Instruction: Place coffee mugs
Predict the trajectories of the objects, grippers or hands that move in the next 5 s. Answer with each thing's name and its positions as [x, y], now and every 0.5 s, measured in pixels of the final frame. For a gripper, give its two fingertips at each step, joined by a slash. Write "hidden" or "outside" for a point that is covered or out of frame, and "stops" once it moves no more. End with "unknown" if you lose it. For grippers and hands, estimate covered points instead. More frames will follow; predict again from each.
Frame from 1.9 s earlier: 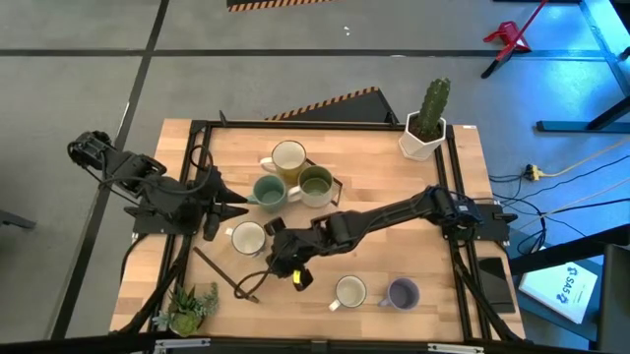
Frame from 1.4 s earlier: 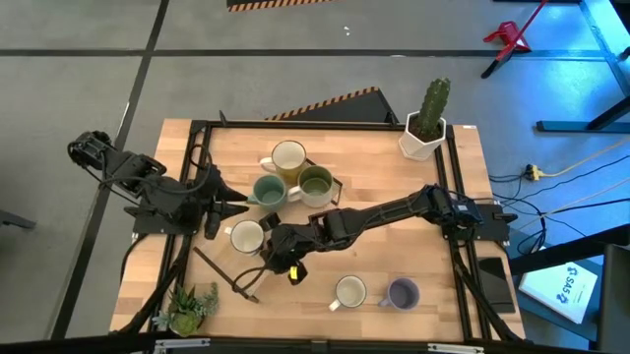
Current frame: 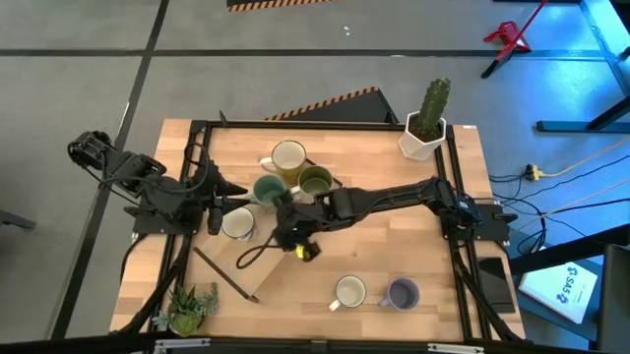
purple mug: [402, 294] [402, 294] [402, 294] [402, 294] [400, 294] hidden hidden [310, 236] [305, 234] [301, 232] [298, 231]
robot's right gripper: [277, 229]/[277, 229] [345, 254]/[342, 247] [404, 274]/[401, 259] [405, 288]/[403, 274] [405, 279]/[405, 277] [397, 258]/[397, 257] [379, 225]/[379, 225] [330, 219]/[330, 219] [305, 215]/[305, 215] stops

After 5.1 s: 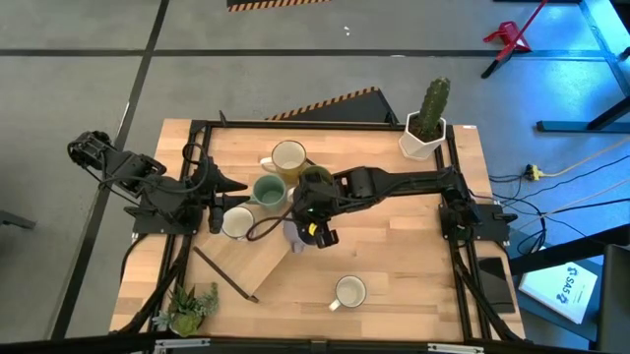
purple mug: [298, 231] [297, 228] [295, 224] [287, 219] stops
white mug with blue pattern: [349, 292] [349, 292] [349, 292] [349, 292] [349, 292] [349, 292] [349, 292] [349, 292] [345, 285] [314, 265] [288, 261]
robot's right gripper: [301, 214]/[301, 214] [297, 209]/[297, 208] [297, 208]/[296, 202] [296, 210]/[294, 201] [311, 208]/[310, 200] [350, 259]/[347, 251] [356, 287]/[351, 271] [349, 284]/[347, 276] [344, 271]/[343, 271] [316, 248]/[316, 248] [286, 244]/[286, 243]

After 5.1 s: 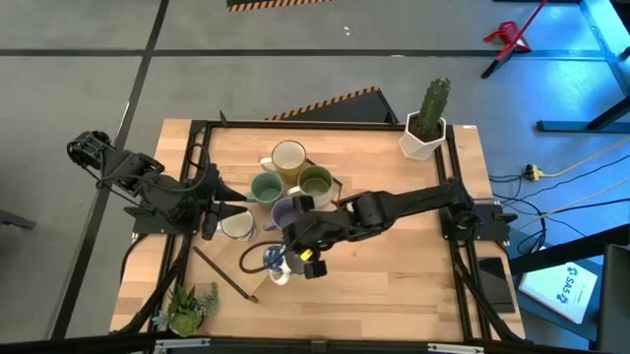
white mug with blue pattern: [282, 262] [280, 258] [280, 255] [278, 257] [276, 258] [280, 256] [276, 253] [270, 249] [266, 245] stops
robot's right gripper: [285, 242]/[285, 242] [280, 238]/[280, 238] [280, 238]/[280, 238] [277, 239]/[276, 237] [276, 239]/[276, 238] [274, 241]/[273, 236] [268, 241]/[267, 234] [267, 234]/[266, 226] [267, 233]/[266, 225] [268, 235]/[266, 227] [266, 233]/[264, 222]

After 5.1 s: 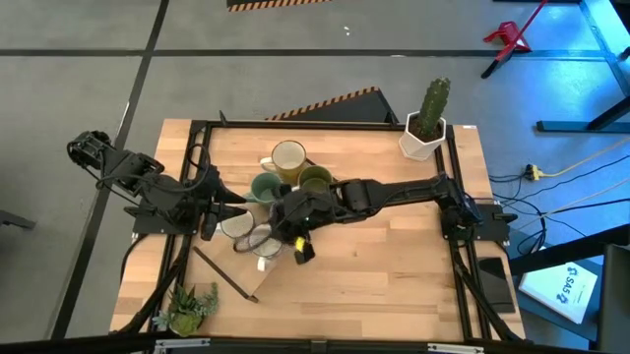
robot's left gripper: [247, 202]/[248, 211] [247, 202]/[248, 211] [231, 188]/[225, 198] [199, 163]/[193, 174] [169, 150]/[161, 158] [190, 168]/[184, 175] [222, 196]/[219, 204] [230, 204]/[226, 212] [218, 208]/[210, 216] stops
robot's right gripper: [268, 238]/[265, 227] [274, 254]/[268, 245] [315, 203]/[311, 191] [405, 147]/[406, 132] [435, 150]/[439, 137] [418, 183]/[420, 173] [403, 200]/[404, 190] [399, 203]/[400, 193] stops

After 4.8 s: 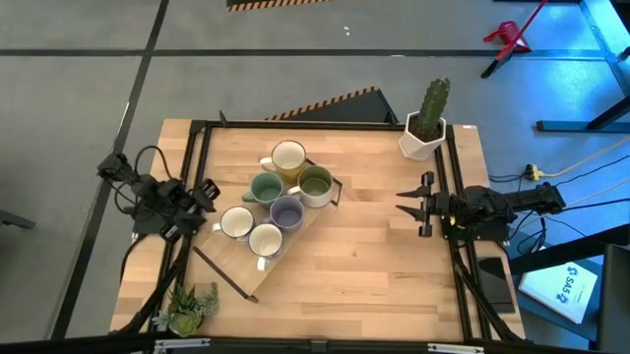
robot's left gripper: [217, 212]/[209, 221] [230, 189]/[227, 198] [241, 184]/[243, 191] stops

